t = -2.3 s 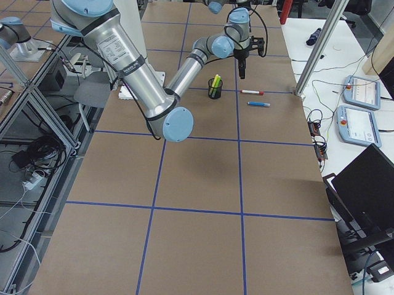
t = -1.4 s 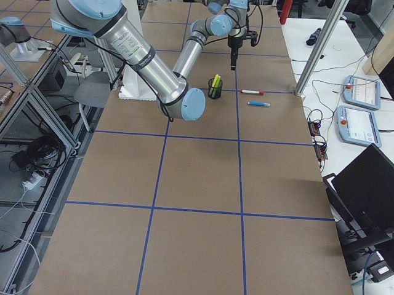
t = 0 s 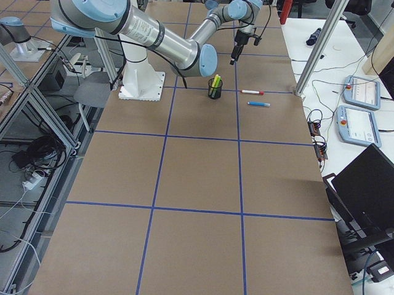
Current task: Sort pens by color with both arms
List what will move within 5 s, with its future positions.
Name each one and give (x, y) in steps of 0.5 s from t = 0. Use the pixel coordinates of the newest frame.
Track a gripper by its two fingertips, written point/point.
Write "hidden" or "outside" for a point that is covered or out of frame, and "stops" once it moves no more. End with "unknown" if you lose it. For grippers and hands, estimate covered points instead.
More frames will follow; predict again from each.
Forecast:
robot's right gripper: (235, 61)/(231, 65) (229, 69)/(226, 71) (226, 73)/(224, 75) (224, 77)/(222, 78) (222, 77)/(220, 78) stops

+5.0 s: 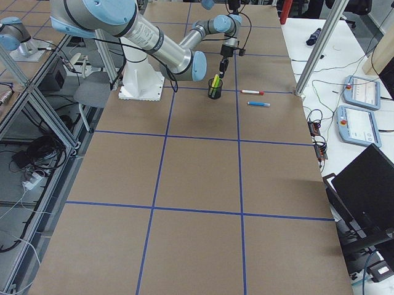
green highlighter pen: (216, 87) (216, 87) (216, 87) (216, 87) (216, 86) (219, 81) (221, 77) (229, 70) (240, 63) (249, 57) (256, 61)
robot's right gripper: (221, 77)/(220, 78) (220, 77)/(219, 78) (220, 78)/(219, 79) (219, 79)/(219, 79) (219, 79)/(218, 79) (219, 75)/(219, 75) (223, 68)/(222, 69) (228, 57)/(228, 59) (238, 45)/(237, 47) (246, 47)/(246, 49) (252, 53)/(252, 56)

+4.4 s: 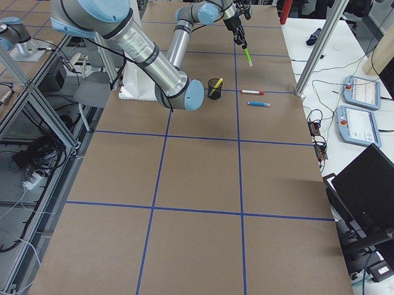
green highlighter pen: (248, 57) (255, 61) (258, 64) (260, 67) (260, 71) (258, 75) (256, 80) (253, 83) (251, 85) stops
robot's left gripper: (237, 25)/(237, 29) (238, 25)/(238, 30) (238, 26)/(238, 31) (238, 26)/(238, 31) (238, 26)/(238, 31) (238, 26)/(238, 31) (238, 27)/(238, 32) (239, 27)/(239, 32) (239, 27)/(239, 32) (242, 27)/(242, 32) (243, 28)/(245, 32)
robot's right gripper: (246, 46)/(245, 48) (251, 52)/(251, 54) (254, 59)/(254, 61) (255, 61)/(255, 62) (255, 64)/(255, 66) (254, 67)/(255, 69) (251, 73)/(251, 75) (250, 74)/(250, 77) (248, 64)/(249, 72) (258, 50)/(260, 60) (274, 50)/(276, 62)

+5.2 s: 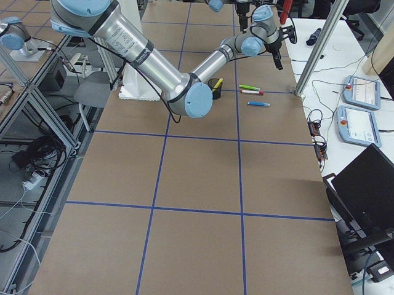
robot's left gripper: (242, 31)/(244, 35) (240, 34)/(243, 39) (237, 44)/(241, 51) (232, 56)/(235, 64) (228, 62)/(231, 70) (223, 68)/(225, 77) (219, 72)/(221, 80) (220, 73)/(221, 79) stops
robot's right gripper: (279, 56)/(281, 69) (284, 72)/(285, 85) (279, 81)/(279, 94) (273, 88)/(273, 102) (268, 91)/(269, 105) stops

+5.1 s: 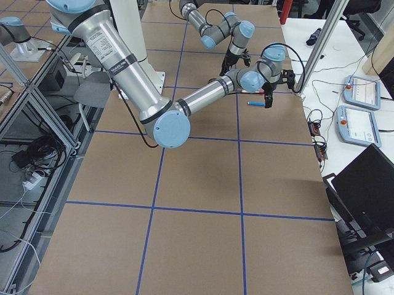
yellow highlighter pen: hidden hidden hidden hidden hidden hidden (213, 77) (222, 68) (230, 58) (244, 57) (257, 56)
robot's left gripper: (221, 76)/(221, 80) (220, 76)/(221, 80) (221, 77)/(221, 81) (220, 78)/(221, 81) (221, 78)/(221, 80) (220, 76)/(220, 77) (216, 68)/(216, 70) (219, 58)/(220, 60) (233, 47)/(234, 49) (247, 45)/(248, 46) (253, 47)/(254, 48)

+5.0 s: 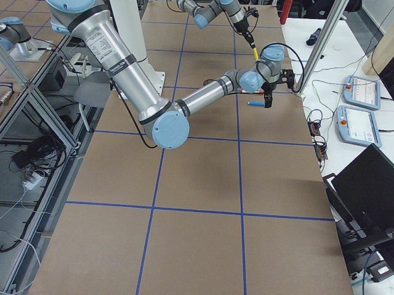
yellow highlighter pen: (257, 56) hidden hidden hidden hidden hidden hidden hidden hidden hidden (252, 85)
robot's left gripper: (253, 46)/(254, 47) (252, 53)/(253, 54) (254, 59)/(255, 60) (255, 67)/(256, 68) (253, 68)/(255, 68) (251, 67)/(255, 69) (252, 57)/(257, 62) (262, 27)/(264, 36) (259, 3)/(258, 12) outside/(246, 7) outside/(240, 7)
robot's right gripper: (265, 93)/(267, 107) (266, 92)/(267, 106) (265, 91)/(266, 106) (265, 92)/(266, 107) (265, 92)/(267, 106) (266, 92)/(267, 107) (267, 93)/(268, 108) (270, 98)/(270, 113) (270, 109)/(271, 124) (260, 122)/(260, 138) (251, 142)/(250, 158)

